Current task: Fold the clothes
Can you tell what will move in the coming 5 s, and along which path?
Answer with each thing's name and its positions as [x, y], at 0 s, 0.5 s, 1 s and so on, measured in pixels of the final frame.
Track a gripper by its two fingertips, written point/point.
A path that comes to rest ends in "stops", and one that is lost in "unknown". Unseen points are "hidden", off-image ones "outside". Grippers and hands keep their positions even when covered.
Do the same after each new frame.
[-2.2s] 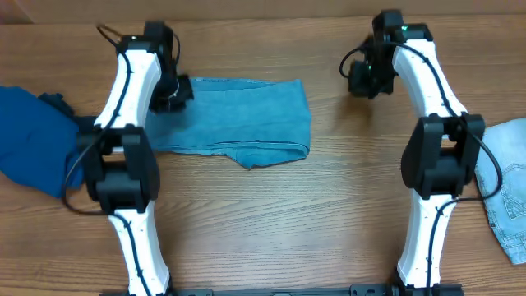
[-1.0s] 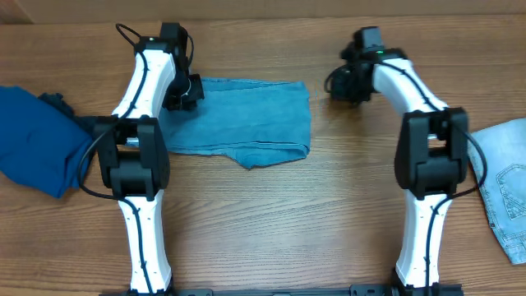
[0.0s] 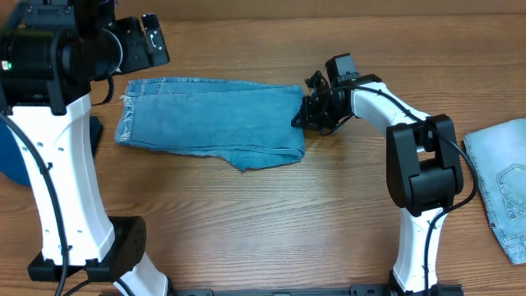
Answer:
blue denim shorts: [212, 120] [330, 99] [256, 93] [311, 87] [345, 80] [302, 88] [299, 90] [296, 95] stops
robot's left gripper: [107, 56]/[161, 41] [100, 57]/[156, 42] [104, 60]/[159, 45] [106, 63]/[161, 49] [107, 64]/[161, 49] [108, 64]/[162, 49] [109, 64]/[163, 49] [175, 61]/[195, 57] [276, 82]/[276, 82] [272, 82]/[272, 82] [270, 84]/[270, 84]
robot's right gripper: [293, 125]/[294, 125] [387, 87]/[387, 87] [271, 74]/[271, 74] [336, 73]/[336, 73] [390, 52]/[390, 52] [285, 83]/[285, 83] [271, 70]/[278, 71] [296, 125]/[296, 125] [304, 131]/[304, 131] [303, 89]/[303, 89] [273, 132]/[273, 132]

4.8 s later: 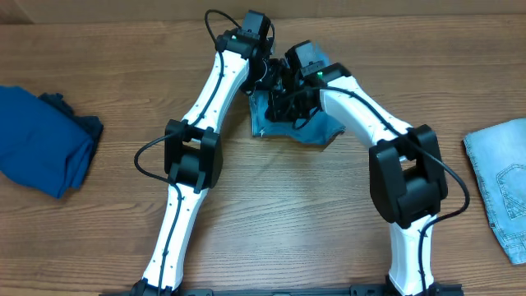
blue denim shorts: [297, 97] [296, 97] [300, 96] [305, 95] [309, 95] [308, 95] [309, 95] [310, 95] [310, 97] [315, 99] [311, 98]
robot's left gripper: [271, 84]/[271, 83] [260, 80]/[262, 80] [222, 89]/[252, 73] [252, 107]/[275, 92] [263, 112]/[283, 101] [246, 121]/[270, 109] [264, 111]/[287, 104] [271, 110]/[286, 105] [261, 122]/[283, 114] [282, 122]/[288, 120] [269, 117]/[280, 114]
robot's right gripper: [267, 117]/[267, 117] [279, 130]/[279, 130] [346, 65]/[378, 78] [347, 70]/[377, 82] [338, 91]/[338, 91] [320, 99]/[320, 99] stops

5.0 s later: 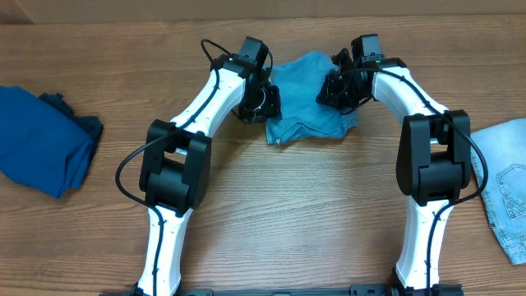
blue denim shorts: [311, 98] [304, 97] [302, 97] [302, 97] [302, 97] [302, 97] [290, 100] [229, 79] [100, 83] [35, 106] [32, 120]
robot's left gripper: [269, 117]/[280, 114] [250, 107]/[271, 104] [239, 95]/[267, 90] [254, 102]/[276, 93] [257, 99]/[279, 86] [264, 98]/[274, 93] [264, 102]/[265, 102] [225, 72]/[227, 71] [65, 75]/[66, 73] outside outside
robot's right gripper: [318, 101]/[318, 101] [316, 103]/[316, 103] [317, 104]/[317, 104] [317, 104]/[317, 104] [317, 104]/[317, 104] [317, 104]/[317, 104] [338, 71]/[348, 75] [370, 36]/[377, 39] [369, 45]/[374, 47] [368, 50]/[374, 52] [368, 51]/[374, 53]

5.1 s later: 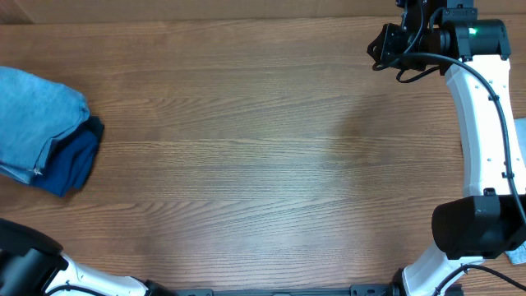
robot's left gripper: outside outside/[4, 101] [59, 124]/[59, 124] [4, 104]/[16, 95] [36, 119]/[44, 113] [100, 129]/[155, 122] [104, 129]/[158, 122] [104, 129]/[158, 122] [104, 129]/[158, 122] [104, 129]/[158, 122] [102, 119]/[156, 113]
robot's right gripper: [368, 51]/[374, 53] [368, 52]/[374, 55] [367, 64]/[374, 67] [367, 65]/[374, 68] [366, 64]/[376, 69] [377, 70]/[412, 78] [370, 79]/[411, 94] [445, 113]/[515, 107] [381, 180]/[418, 184] [372, 182]/[406, 187] [372, 182]/[406, 186]

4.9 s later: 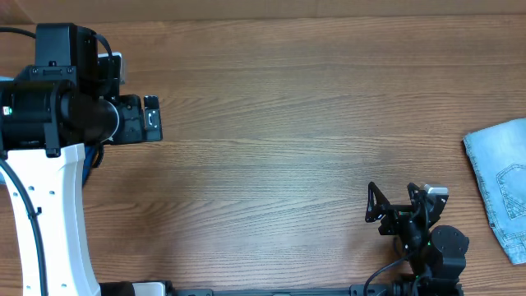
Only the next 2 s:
robot's left gripper: [104, 129]/[158, 122] [133, 133]/[181, 136] [150, 181]/[193, 185] stops

